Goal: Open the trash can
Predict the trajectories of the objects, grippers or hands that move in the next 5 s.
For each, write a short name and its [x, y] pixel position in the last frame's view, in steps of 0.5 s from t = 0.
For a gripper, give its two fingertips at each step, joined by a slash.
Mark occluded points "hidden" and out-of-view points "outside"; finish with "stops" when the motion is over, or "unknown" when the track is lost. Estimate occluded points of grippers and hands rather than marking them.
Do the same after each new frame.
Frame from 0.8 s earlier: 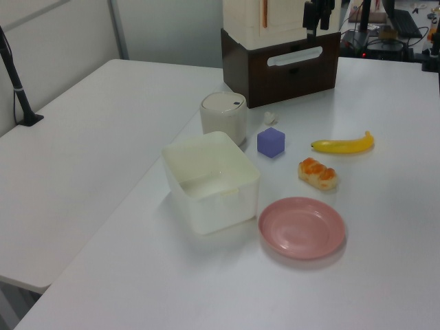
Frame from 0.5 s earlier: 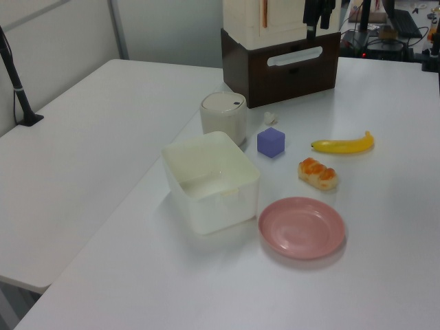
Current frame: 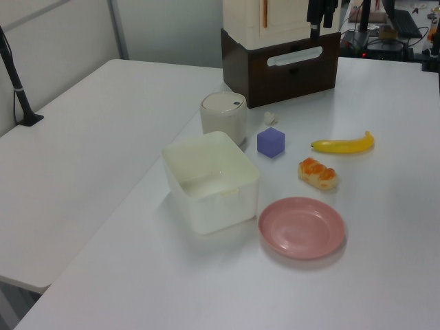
gripper: [327, 29]/[314, 39] [328, 30]/[316, 40] [328, 30]/[316, 40] [328, 30]/[316, 40] [328, 29]/[316, 39] [327, 30]/[316, 40] [313, 34]/[305, 41] [267, 55]/[267, 55] [248, 70]/[247, 70] [237, 83]/[237, 83] [234, 91]/[234, 91]

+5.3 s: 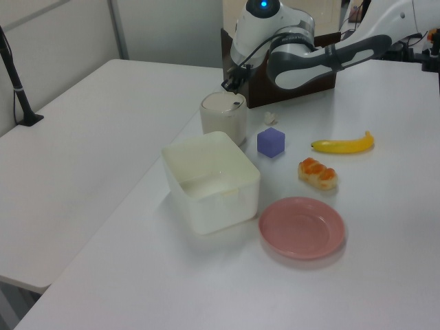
gripper: [235, 91]/[235, 91] [242, 98]/[242, 98] [242, 100]/[242, 100] [241, 98]/[241, 98] [238, 91]/[238, 91] [238, 99]/[238, 99] [234, 91]/[233, 91] [262, 41]/[261, 41] [299, 42]/[298, 43] [316, 34]/[305, 41] [326, 33]/[313, 42]

